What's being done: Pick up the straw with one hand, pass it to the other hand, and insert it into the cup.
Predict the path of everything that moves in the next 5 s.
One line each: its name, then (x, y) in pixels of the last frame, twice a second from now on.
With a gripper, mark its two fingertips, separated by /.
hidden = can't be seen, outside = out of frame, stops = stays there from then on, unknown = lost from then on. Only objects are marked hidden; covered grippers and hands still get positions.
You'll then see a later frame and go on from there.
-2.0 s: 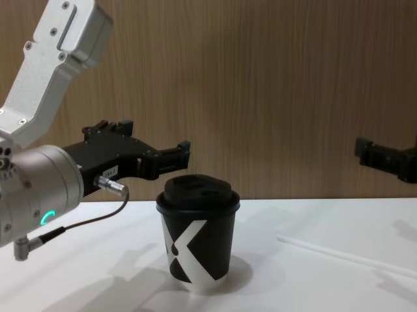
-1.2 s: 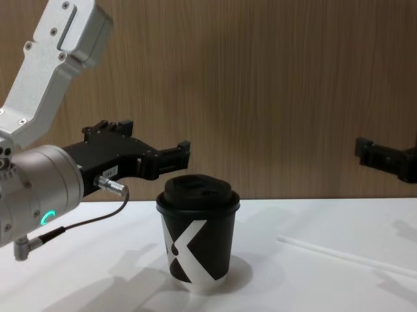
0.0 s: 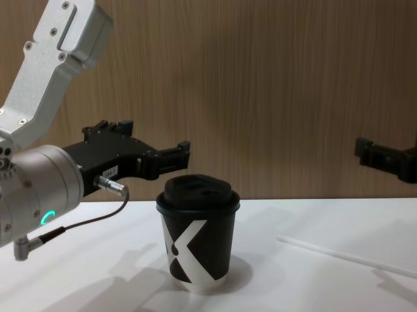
right gripper: (360, 147)/(416, 140) (360, 147)/(416, 140) (360, 147)/(416, 140) (360, 147)/(416, 140) (360, 147)/(416, 140) (361, 148)/(416, 140) (367, 155)/(416, 147) (384, 181)/(416, 172) (397, 215)/(416, 200) (405, 240)/(416, 223) (407, 255)/(416, 235)

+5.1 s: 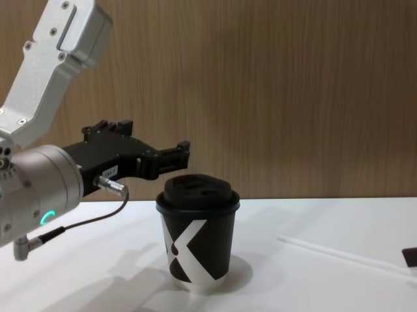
white straw: (357, 259) (357, 259) (357, 259) (357, 259) (363, 257) (362, 257) (364, 194) (343, 109) (292, 35) (226, 2) (195, 8)
right gripper: (408, 257)/(416, 237) (405, 266)/(416, 245) (403, 272)/(416, 251) (408, 271)/(416, 259) (415, 270)/(416, 267) (415, 272)/(416, 268) (413, 213)/(416, 210) (389, 134)/(394, 132) (333, 63)/(337, 63) (262, 30)/(267, 32) (230, 36)/(234, 38)

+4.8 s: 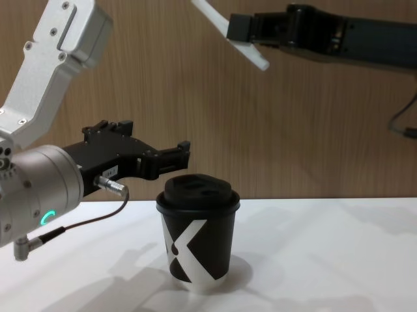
white straw: (199, 1) (189, 19) (188, 24) (191, 22) stops
left gripper: (128, 126)/(185, 150) (128, 126)/(185, 150) (128, 126)/(185, 150) (125, 114)/(183, 134) (122, 82)/(181, 93) (120, 40)/(177, 42) (118, 12)/(171, 12) (125, 0)/(173, 0) (138, 0)/(182, 0) (143, 0)/(185, 0) (147, 0)/(186, 0)
right gripper: (232, 28)/(237, 31) (226, 47)/(230, 50) (226, 54)/(230, 56) (229, 53)/(233, 55) stops

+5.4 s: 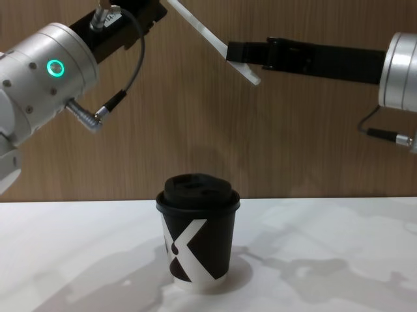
white straw: (193, 21) (193, 21) (193, 20) (188, 27) (183, 37) (183, 37) (189, 33) (194, 32) (196, 44) (194, 63) (195, 76)
left gripper: (150, 0)/(188, 0) (158, 0)/(182, 0) (167, 0)/(176, 0) (161, 0)/(167, 0) (158, 1)/(163, 0) (160, 1)/(165, 0) (169, 0)/(175, 0) (180, 0)/(187, 0) (187, 4)/(194, 4) (190, 12)/(197, 11) (192, 27)/(200, 26)
right gripper: (231, 52)/(235, 54) (231, 52)/(235, 54) (231, 52)/(235, 54) (229, 51)/(237, 54) (222, 50)/(246, 55) (211, 48)/(261, 57) (223, 44)/(271, 55) (245, 46)/(284, 57) (256, 50)/(293, 61) (260, 52)/(297, 63) (261, 52)/(298, 63)

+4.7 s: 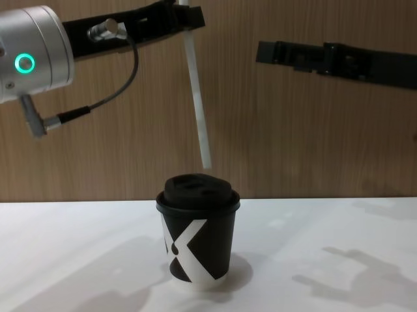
white straw: (193, 70) (196, 79) (197, 84) (199, 90) (201, 96) (200, 101) (202, 116) (209, 144) (216, 172) stops
left gripper: (190, 18)/(198, 17) (194, 33)/(201, 32) (196, 39)/(203, 38) (199, 48)/(206, 47) (201, 55)/(208, 55) (199, 64)/(207, 63) (203, 79)/(211, 78) (192, 74)/(220, 70) (181, 70)/(229, 61) (151, 62)/(211, 53) (136, 62)/(202, 53)

